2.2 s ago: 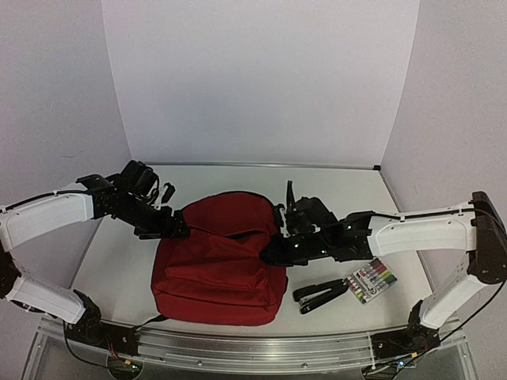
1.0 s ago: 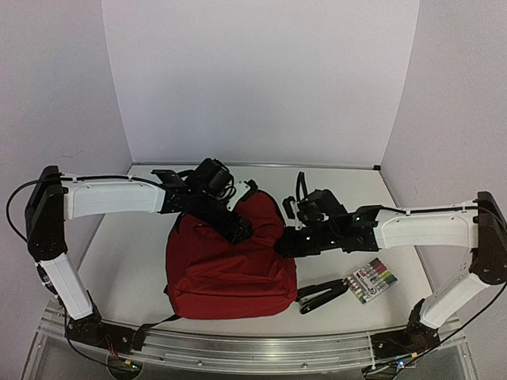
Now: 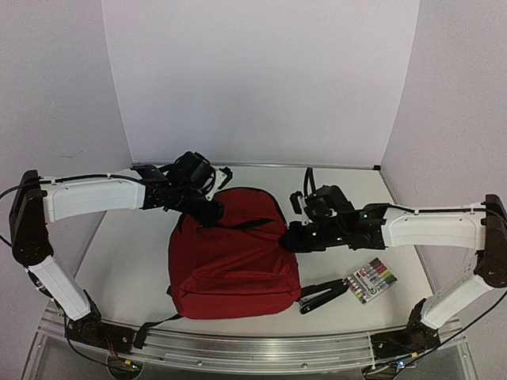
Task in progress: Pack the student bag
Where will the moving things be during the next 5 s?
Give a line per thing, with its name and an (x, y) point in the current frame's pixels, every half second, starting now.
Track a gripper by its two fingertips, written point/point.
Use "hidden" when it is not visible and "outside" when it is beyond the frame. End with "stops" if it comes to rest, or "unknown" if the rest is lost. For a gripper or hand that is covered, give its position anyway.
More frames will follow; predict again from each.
red backpack: (232, 256) (237, 254) (246, 250) stops
black stapler: (320, 294) (325, 293) (334, 291) stops
robot's left gripper: (209, 207)/(222, 217) (213, 228)/(214, 229) (207, 230)/(216, 233) (213, 219)/(233, 228) (213, 224)/(224, 231) (222, 225)/(222, 225) (216, 221)/(216, 221) stops
robot's right gripper: (283, 241)/(283, 241) (288, 233)/(288, 233) (284, 201)/(295, 202) (290, 203)/(307, 206) (291, 202)/(308, 206) (267, 217)/(284, 219) (237, 219)/(248, 221) (223, 223)/(230, 225) (218, 211)/(225, 215) (218, 214)/(226, 219) (218, 216)/(222, 219)

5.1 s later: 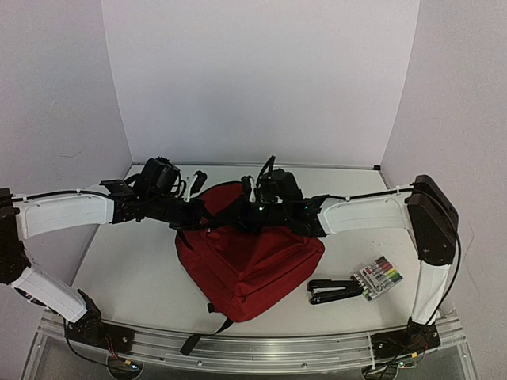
red backpack: (246, 250) (246, 250) (246, 250) (246, 250) (245, 251) (244, 251) (238, 254) (238, 254) (237, 254) (234, 254) (230, 250)
robot's left gripper: (215, 223)/(215, 223) (205, 223)/(215, 222) (203, 234)/(213, 235) (209, 239)/(212, 239) (205, 240)/(206, 240) (202, 245)/(203, 245) (208, 257)/(210, 257) (201, 222)/(219, 223) (212, 228)/(230, 233) (208, 229)/(209, 229) (212, 230)/(212, 230)
robot's right gripper: (217, 216)/(220, 218) (223, 220)/(223, 220) (229, 214)/(229, 214) (238, 210)/(238, 210) (269, 192)/(269, 192) (271, 184)/(271, 184) (244, 186)/(245, 186) (264, 174)/(288, 183) (294, 239)/(314, 251) (291, 248)/(295, 250) (287, 215)/(287, 215)

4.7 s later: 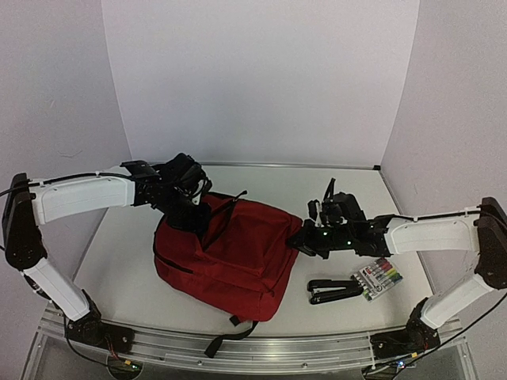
red backpack: (228, 253) (231, 247) (232, 245) (232, 245) (232, 245) (233, 242) (236, 246) stops
robot's left gripper: (206, 229)/(207, 229) (211, 232)/(212, 232) (205, 241)/(208, 240) (206, 238)/(208, 238) (206, 237)/(208, 237) (207, 235)/(209, 234) (211, 232)/(214, 231) (195, 230)/(211, 223) (185, 225)/(207, 215) (178, 222)/(201, 212) (178, 223)/(201, 213)
robot's right gripper: (289, 241)/(289, 241) (285, 201)/(288, 203) (263, 195)/(285, 196) (218, 231)/(244, 223) (226, 237)/(246, 230) (241, 218)/(241, 218) (253, 208)/(254, 208) (294, 191)/(328, 201) (350, 242)/(376, 259) (372, 262)/(392, 285) (365, 259)/(383, 280)

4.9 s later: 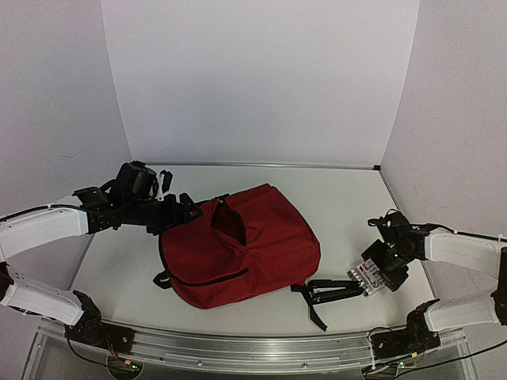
pack of colored markers: (372, 275) (365, 268) (357, 260) (357, 260) (349, 256) (345, 245) (349, 247) (349, 249) (349, 248) stops
robot's left gripper: (178, 222)/(201, 213) (177, 223)/(200, 214) (168, 221)/(192, 211) (167, 225)/(191, 215) (168, 222)/(192, 213) (167, 220)/(192, 210) (182, 206)/(204, 197) (197, 204)/(219, 196) (198, 204)/(219, 196) (194, 200)/(216, 192) (194, 202)/(215, 194)
robot's right gripper: (366, 260)/(386, 283) (345, 228)/(366, 246) (364, 239)/(384, 260) (364, 252)/(378, 267) (364, 255)/(366, 258) (363, 246)/(363, 246) (364, 224)/(364, 224) (366, 213)/(369, 217) (368, 245)/(377, 254) (366, 241)/(373, 248) (372, 235)/(378, 243)

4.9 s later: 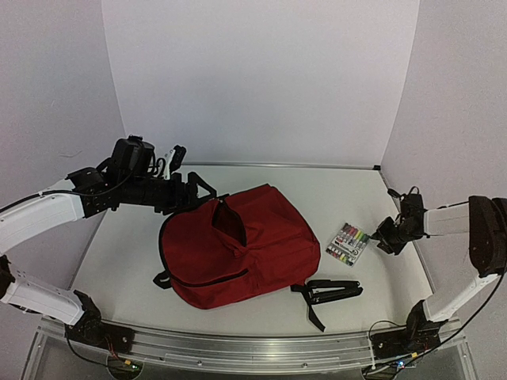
red backpack: (236, 249) (236, 249) (236, 249) (236, 249) (236, 249) (236, 249) (236, 249) (228, 247) (216, 243) (207, 240) (203, 239)
pack of colored markers: (348, 245) (346, 244) (344, 243) (344, 244) (343, 247) (343, 247) (343, 247) (343, 247) (335, 243) (327, 238) (326, 241)
robot's left gripper: (194, 202)/(215, 194) (194, 203)/(216, 195) (194, 203)/(216, 195) (199, 203)/(222, 196) (227, 200)/(249, 196) (315, 199)/(338, 195) (328, 232)/(350, 231) (318, 236)/(341, 233) (308, 246)/(326, 242) (309, 247)/(319, 243) (311, 245)/(320, 241)
robot's right gripper: (372, 237)/(378, 244) (365, 234)/(372, 243) (364, 234)/(364, 234) (363, 229)/(363, 229) (372, 215)/(373, 217) (363, 227)/(375, 241) (361, 237)/(373, 252) (354, 245)/(364, 257) (339, 243)/(347, 253) (334, 237)/(341, 245) (334, 245)/(341, 253)

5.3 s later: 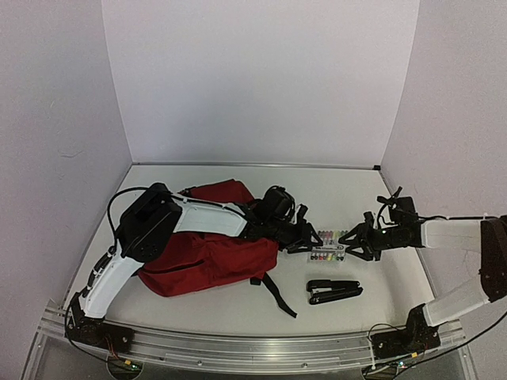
pack of colored markers: (328, 246) (332, 261) (334, 272) (335, 274) (333, 272) (330, 255) (340, 199) (332, 179) (311, 184) (263, 187) (172, 193)
robot's left gripper: (312, 250)/(322, 245) (317, 277)/(328, 273) (311, 274)/(325, 271) (310, 260)/(325, 255) (313, 272)/(324, 268) (316, 265)/(327, 261) (311, 210)/(332, 203) (305, 196)/(325, 185) (310, 187)/(314, 183) (260, 178)/(261, 176) (162, 189)/(163, 187)
robot's right gripper: (340, 241)/(346, 250) (347, 258)/(353, 267) (349, 261)/(360, 272) (341, 265)/(353, 275) (336, 265)/(344, 274) (342, 257)/(343, 259) (355, 199)/(355, 201) (350, 174)/(349, 176) (332, 182)/(332, 184) (313, 171)/(319, 185) (254, 204)/(273, 212)

